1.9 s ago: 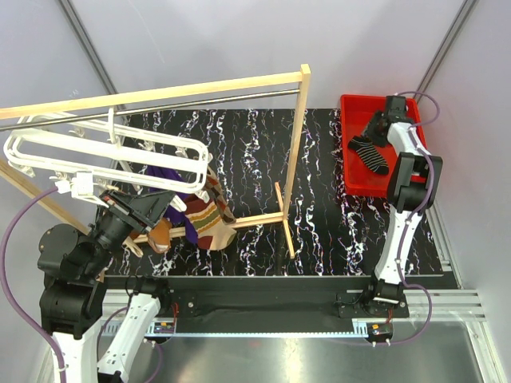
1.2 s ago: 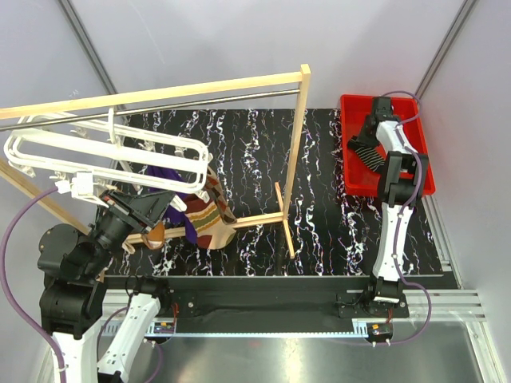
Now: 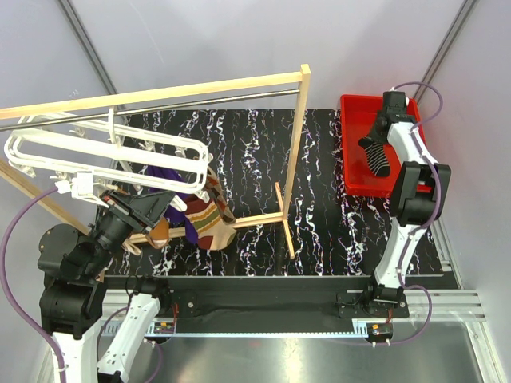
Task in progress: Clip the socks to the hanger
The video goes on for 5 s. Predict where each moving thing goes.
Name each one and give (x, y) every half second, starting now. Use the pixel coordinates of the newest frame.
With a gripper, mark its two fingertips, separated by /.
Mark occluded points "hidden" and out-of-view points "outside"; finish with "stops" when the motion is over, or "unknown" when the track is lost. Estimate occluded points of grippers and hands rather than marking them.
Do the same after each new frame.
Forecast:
black sock with white stripes: (375, 155) (371, 160) (360, 171) (334, 199) (305, 223) (279, 229) (254, 228) (227, 229) (206, 234) (192, 238) (189, 237)
robot's right gripper: (375, 140)/(375, 140) (378, 142)/(378, 142) (371, 160)/(371, 160) (338, 198)/(338, 198) (304, 221)/(304, 221) (283, 220)/(283, 220) (256, 227)/(256, 227) (230, 222)/(230, 222) (211, 231)/(211, 231) (197, 231)/(197, 231) (192, 228)/(192, 228)

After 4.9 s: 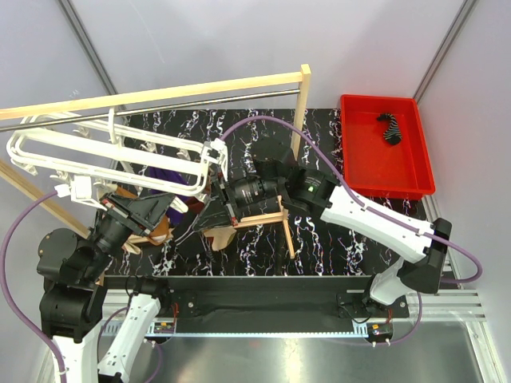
black sock with white stripes: (190, 237) (187, 236) (187, 236) (188, 236) (188, 236) (185, 234) (182, 231) (179, 223) (181, 207) (189, 197) (200, 183)
white clip hanger: (109, 155) (109, 155) (109, 155) (109, 155) (109, 155) (109, 155) (108, 156) (107, 155) (110, 149) (115, 154) (124, 160)
orange and cream sock: (146, 221) (148, 221) (147, 221) (147, 221) (147, 221) (146, 221) (146, 220) (143, 217) (136, 206) (147, 211) (162, 218)
maroon and tan striped sock: (209, 221) (210, 223) (210, 223) (210, 223) (210, 223) (211, 223) (212, 223) (212, 222) (217, 210) (217, 192) (217, 166)
robot's left gripper: (170, 191)/(173, 191) (170, 192)/(173, 191) (170, 192)/(173, 191) (170, 192)/(173, 191) (170, 192)/(173, 191) (170, 193)/(173, 192) (170, 193)/(173, 192) (168, 198)/(174, 197) (165, 205)/(176, 205) (148, 217)/(160, 224) (129, 225)/(145, 234)
robot's right gripper: (193, 228)/(193, 228) (190, 228)/(190, 228) (190, 227)/(190, 227) (192, 226)/(192, 226) (192, 226)/(192, 226) (188, 223)/(188, 223) (185, 221)/(185, 221) (184, 220)/(184, 220) (182, 216)/(182, 216) (202, 233)/(207, 225) (205, 239)/(218, 223)

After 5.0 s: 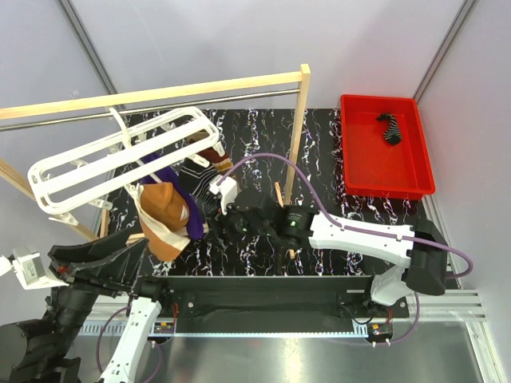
black sock with white stripes: (200, 183) (185, 199) (190, 206) (190, 214) (202, 177) (194, 147) (162, 162) (167, 153) (183, 158) (179, 157) (165, 159)
white clip hanger: (125, 160) (118, 160) (114, 156) (122, 151) (133, 157) (147, 162) (153, 164) (154, 165) (146, 168) (150, 168) (152, 167)
orange and cream sock: (162, 218) (155, 227) (149, 209) (154, 204) (184, 205) (212, 207) (203, 212) (198, 204) (187, 221) (196, 213) (203, 209)
purple sock: (174, 193) (168, 193) (176, 198) (180, 197) (176, 192) (165, 203) (154, 216) (157, 212) (147, 210) (151, 208) (157, 209)
maroon and tan striped sock: (217, 166) (208, 182) (220, 199) (213, 219) (221, 189) (188, 146) (138, 165) (146, 161) (168, 160) (171, 158) (151, 150)
robot's left gripper: (129, 226)/(145, 234) (100, 232)/(121, 234) (58, 259)/(79, 258) (57, 262)/(78, 258) (82, 248)/(97, 246) (94, 244)/(110, 243) (103, 228)/(122, 227) (118, 217)/(134, 218) (137, 216)/(150, 221) (131, 222)/(145, 227) (131, 224)/(145, 229)
robot's right gripper: (205, 239)/(218, 223) (191, 294)/(196, 255) (137, 262)/(157, 234) (164, 226)/(165, 226) (215, 215)/(216, 214) (240, 198)/(245, 194) (230, 212)/(247, 197) (254, 216)/(275, 189) (217, 230)/(224, 197) (194, 211)/(202, 183) (185, 203)/(191, 183)

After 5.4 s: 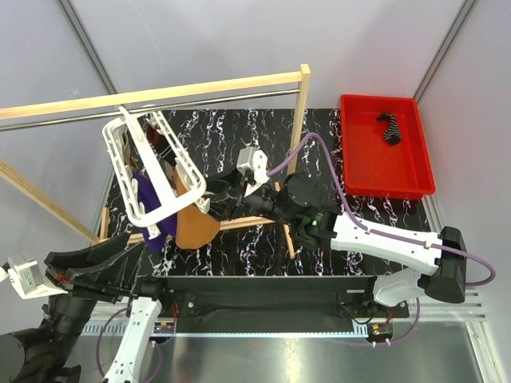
black sock with white stripes: (165, 156) (180, 156) (189, 158) (196, 160) (201, 163) (194, 161) (195, 161) (198, 159) (202, 161) (196, 159) (194, 158)
white clip hanger: (152, 167) (151, 168) (142, 169) (140, 167) (140, 167) (139, 167) (140, 167) (142, 167) (143, 168) (143, 167) (148, 166)
orange and cream sock: (196, 211) (206, 215) (200, 216) (196, 214) (193, 209) (194, 208) (196, 211) (196, 212) (200, 213) (199, 213) (205, 212)
maroon and tan striped sock: (150, 150) (169, 153) (165, 153) (171, 154) (173, 156) (168, 156) (169, 156) (171, 155) stops
robot's left gripper: (128, 229)/(142, 237) (142, 234)/(151, 248) (150, 224)/(157, 238) (156, 212)/(162, 219) (155, 207)/(162, 214) (156, 208)/(162, 214) (156, 208)/(162, 214) (152, 211)/(163, 222) (149, 217)/(156, 227) (158, 204)/(159, 214) (165, 206)/(165, 214)
robot's right gripper: (185, 198)/(189, 184) (186, 190)/(189, 183) (192, 210)/(200, 186) (182, 260)/(187, 221) (166, 241)/(173, 214) (165, 245)/(169, 219) (162, 231)/(163, 227) (165, 235)/(166, 231) (188, 222)/(189, 219) (182, 232)/(182, 229) (180, 228)/(180, 226)

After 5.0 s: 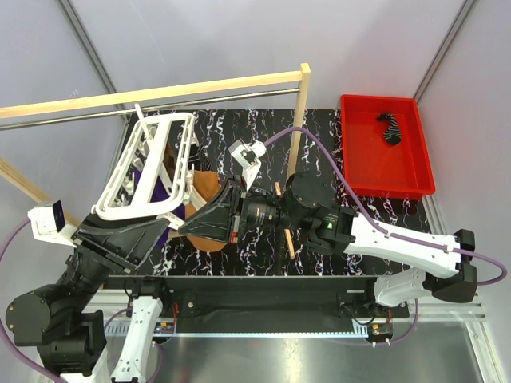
black sock with white stripes: (194, 158) (197, 157) (198, 154) (198, 150) (196, 147) (194, 144) (200, 145) stops
black sock with white stripes: (390, 128) (390, 128) (390, 128) (390, 128) (390, 128) (390, 128) (391, 128) (391, 131) (375, 146) (365, 155) (365, 155)
white clip hanger: (148, 166) (150, 166) (151, 163) (153, 160) (155, 156) (157, 152) stops
purple sock: (158, 204) (158, 203) (161, 199) (162, 195) (161, 189) (161, 184) stops
robot's left gripper: (165, 207)/(166, 214) (166, 207)/(166, 211) (166, 211)/(167, 213) (168, 213)/(169, 214) (170, 211)/(172, 213) (176, 212)/(178, 214) stops
robot's right gripper: (179, 228)/(180, 226) (179, 230)/(179, 227) (219, 221)/(235, 205) (327, 174)/(353, 178) (366, 126)/(390, 137) (380, 104)/(402, 113) (378, 122)/(394, 130) (394, 129)/(394, 129) (373, 145)/(375, 147) (370, 135)/(378, 140) (364, 144)/(377, 151)

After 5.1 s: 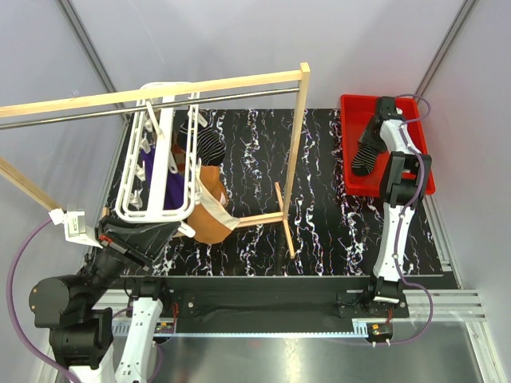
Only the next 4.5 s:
black sock with white stripes: (365, 156) (363, 155) (363, 159) (336, 196) (284, 265) (232, 259) (217, 250) (214, 248) (209, 247) (206, 247)
robot's right gripper: (364, 146)/(376, 152) (370, 147)/(371, 147) (378, 153)/(378, 153) (338, 173)/(338, 173) (273, 254)/(273, 254) (227, 254)/(227, 254) (216, 245)/(216, 245) (212, 241)/(212, 241) (210, 239)/(210, 239) (203, 240)/(203, 240)

